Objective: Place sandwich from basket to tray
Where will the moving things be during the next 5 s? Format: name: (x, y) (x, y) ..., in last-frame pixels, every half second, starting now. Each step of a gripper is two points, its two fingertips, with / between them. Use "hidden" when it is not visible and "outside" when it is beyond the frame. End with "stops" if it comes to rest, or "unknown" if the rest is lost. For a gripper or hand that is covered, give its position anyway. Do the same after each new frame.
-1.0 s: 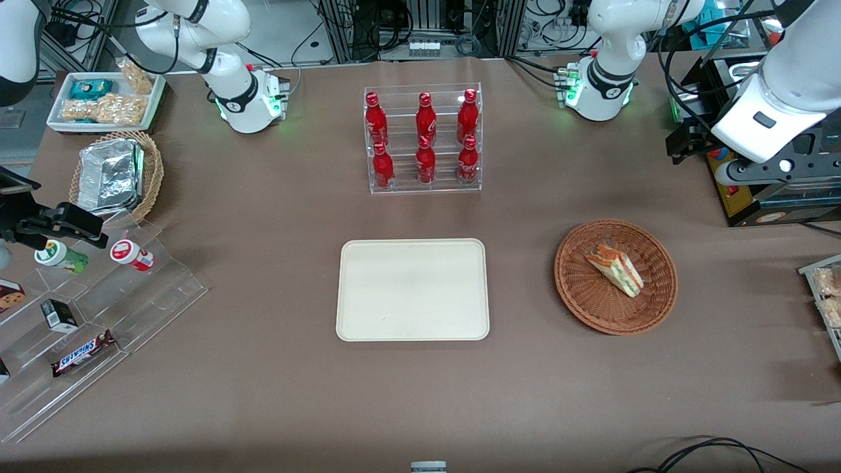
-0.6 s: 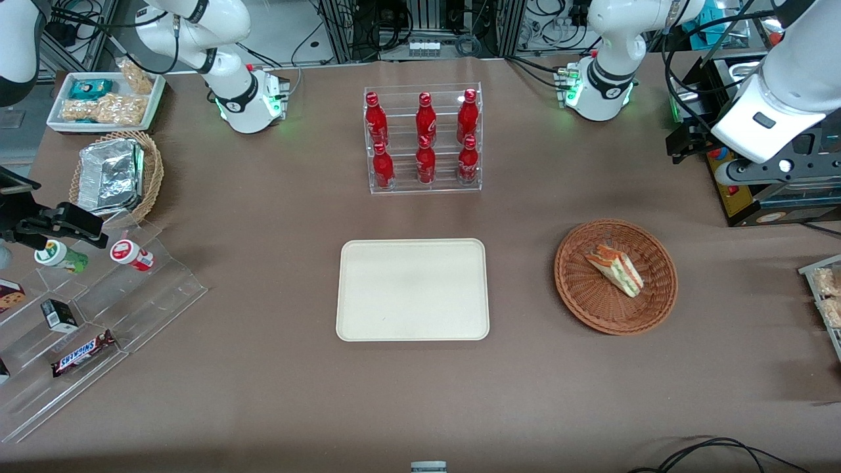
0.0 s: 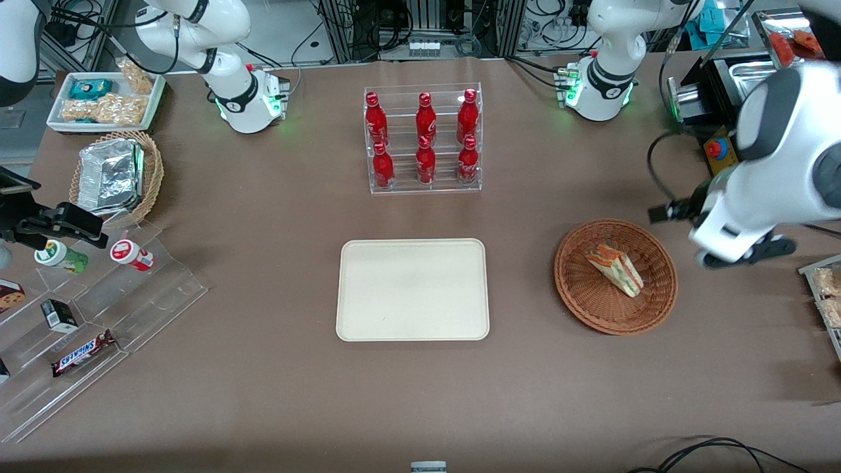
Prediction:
triangular sandwich: (616, 269) (616, 269) (616, 269) (616, 269) (616, 270) (616, 269) (600, 258) (507, 258) (448, 272) (428, 278) (422, 280)
right gripper: (703, 259)/(742, 250) (662, 284)/(683, 268) (645, 282)/(660, 263) (634, 282)/(646, 262) (618, 281)/(629, 262) (617, 277)/(626, 264) (601, 267)/(611, 254) (503, 263)/(519, 259) (441, 279)/(458, 277) (419, 286)/(437, 284) (410, 291)/(439, 290)

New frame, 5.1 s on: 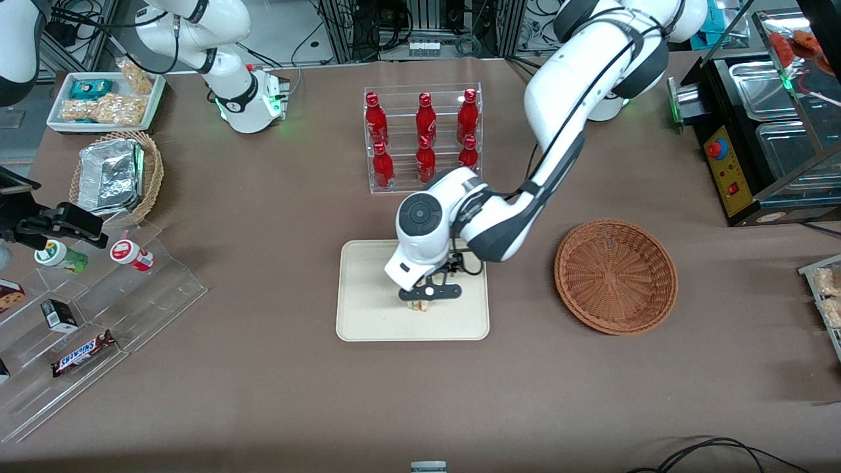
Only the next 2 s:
right gripper: (409, 293)/(442, 292) (520, 306)/(555, 302) (592, 272)/(630, 267) (664, 237)/(705, 232) (725, 208)/(770, 202)

